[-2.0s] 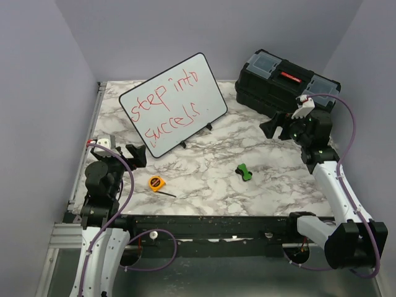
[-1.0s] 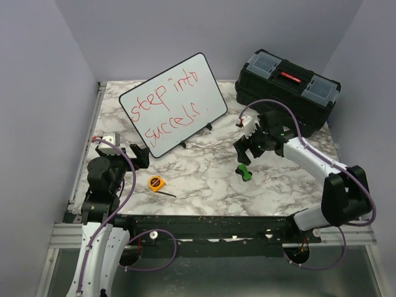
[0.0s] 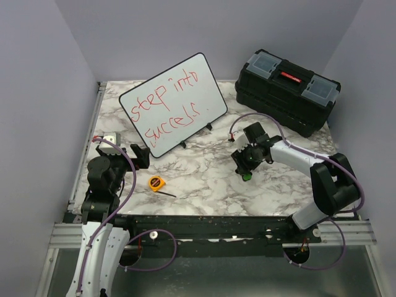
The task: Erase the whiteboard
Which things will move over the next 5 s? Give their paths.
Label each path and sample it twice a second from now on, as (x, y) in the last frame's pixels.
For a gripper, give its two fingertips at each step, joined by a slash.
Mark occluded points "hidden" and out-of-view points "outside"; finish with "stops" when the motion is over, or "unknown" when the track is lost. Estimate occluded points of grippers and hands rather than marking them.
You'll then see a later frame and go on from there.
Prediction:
green and black eraser: (244, 172) (244, 169) (242, 164) (238, 157) (238, 156) (238, 156) (238, 156) (239, 156) (240, 155) stops
robot's left gripper: (127, 148)/(148, 147) (127, 148)/(148, 147) (130, 145)/(150, 144) (127, 134)/(139, 124) (128, 135)/(139, 127) (129, 136)/(140, 128) (134, 127)/(141, 122) (139, 130)/(143, 127) (140, 127)/(143, 125) (143, 124)/(144, 123) (144, 122)/(144, 122)
robot's right gripper: (239, 173)/(246, 166) (243, 171)/(244, 170) (236, 158)/(237, 158) (237, 156)/(237, 155) (237, 155)/(238, 154) (237, 155)/(238, 154) (238, 155)/(238, 154) (238, 155)/(239, 154) (239, 154)/(240, 153) stops

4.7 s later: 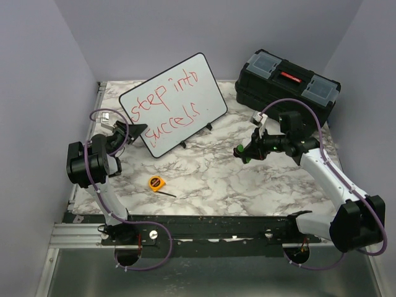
whiteboard with red writing: (174, 105) (173, 100) (176, 92) (185, 96) (192, 112) (201, 129) (206, 135) (210, 139) (216, 146) (231, 153) (239, 155)
green and black eraser: (242, 153) (243, 153) (244, 152) (247, 151) (250, 150) (250, 151) (251, 154) (252, 158) (252, 160) (242, 162) (233, 164)
robot's left gripper: (144, 125)/(145, 123) (144, 120)/(144, 120) (147, 105)/(147, 105) (155, 102)/(155, 102) (165, 123)/(165, 123) (174, 140)/(174, 140) (179, 150)/(179, 150) (184, 153)/(184, 153) (187, 159)/(187, 159) (203, 168)/(203, 168) (215, 168)/(215, 168)
robot's right gripper: (241, 153)/(241, 152) (242, 152)/(243, 151) (243, 152)/(244, 151) (247, 149)/(248, 148) (249, 149)/(250, 148) (249, 151)/(250, 150) (249, 156)/(249, 155) (251, 157)/(252, 156) (251, 161)/(251, 160) (248, 155)/(249, 154) (219, 164)/(219, 163)

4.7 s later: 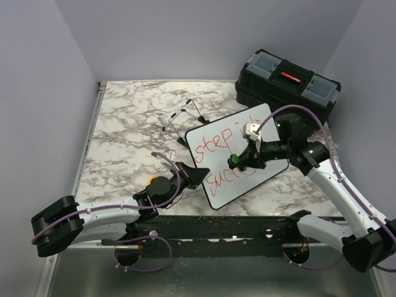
whiteboard with red writing: (237, 155) (240, 154) (243, 154) (246, 154) (246, 155) (248, 155) (247, 155) (245, 154) stops
green and black eraser: (236, 163) (232, 164) (227, 166) (223, 167) (222, 161) (217, 158) (214, 157) (214, 159) (214, 163) (209, 167) (208, 173)
robot's left gripper: (208, 168)/(208, 168) (215, 168)/(215, 168) (217, 168)/(217, 168) (219, 168)/(219, 168) (220, 168)/(220, 168) (222, 168)/(222, 168) (221, 168)/(221, 168) stops
robot's right gripper: (236, 162)/(236, 160) (218, 164)/(218, 163) (219, 164)/(219, 162) (223, 166)/(223, 164) (223, 160)/(223, 158) (217, 157)/(217, 156) (216, 155)/(216, 154) (213, 164)/(214, 162) (210, 155)/(211, 154) (217, 161)/(217, 160) (210, 157)/(210, 156)

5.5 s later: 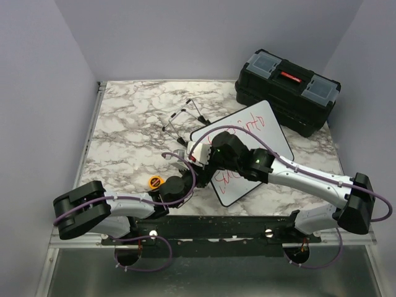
whiteboard with red writing: (243, 152) (243, 153) (244, 153) (245, 153) (247, 154) (247, 155) (247, 155) (248, 156) (249, 155) stops
green and black eraser: (205, 168) (207, 162) (210, 156) (208, 153) (209, 154) (212, 145) (210, 156) (210, 162) (215, 159) (219, 152) (221, 147)
robot's right gripper: (208, 155)/(208, 154) (213, 163)/(213, 161) (210, 155)/(211, 153) (205, 154)/(206, 153) (210, 155)/(211, 153) (211, 142)/(211, 141) (210, 162)/(210, 161) (210, 160)/(210, 159) (218, 145)/(219, 144) (217, 154)/(218, 153) (218, 160)/(218, 159)

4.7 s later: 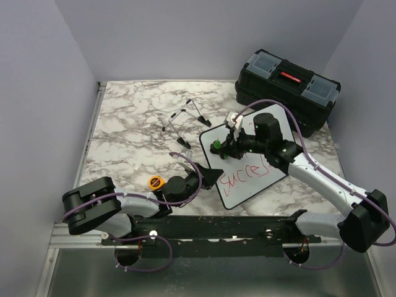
whiteboard with red writing: (250, 155) (252, 153) (255, 151) (255, 151) (255, 150) (256, 148) stops
green and black eraser: (218, 148) (223, 146) (227, 143) (227, 134) (225, 141) (223, 145) (230, 130) (235, 127) (237, 130) (238, 130) (242, 128)
robot's left gripper: (223, 170)/(223, 170) (224, 169)/(224, 169) (224, 165)/(224, 165) (223, 163)/(223, 163) (223, 163)/(223, 163) (224, 161)/(224, 161) (228, 159)/(228, 159) stops
robot's right gripper: (219, 148)/(219, 147) (219, 154)/(220, 153) (227, 143)/(228, 142) (226, 130)/(227, 129) (227, 142)/(227, 141) (226, 133)/(227, 132) (228, 130)/(229, 128) (228, 140)/(229, 139) (236, 129)/(237, 128) (239, 126)/(240, 125) (244, 126)/(245, 125)

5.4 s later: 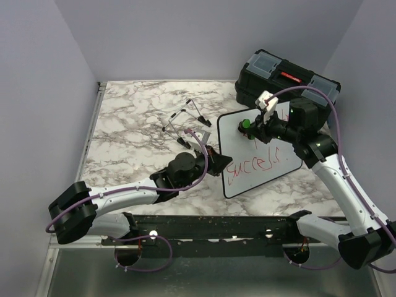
green and black eraser: (246, 129) (247, 129) (247, 131) (245, 135) (241, 143) (239, 141) (243, 134) (240, 140) (244, 129) stops
robot's right gripper: (247, 128)/(248, 127) (242, 137)/(243, 136) (245, 129)/(245, 128) (246, 130)/(247, 130) (241, 143)/(241, 142) (238, 142)/(238, 140) (242, 133)/(243, 132) (242, 143)/(243, 142) (240, 133)/(241, 132) (246, 132)/(247, 131) (246, 126)/(247, 125)

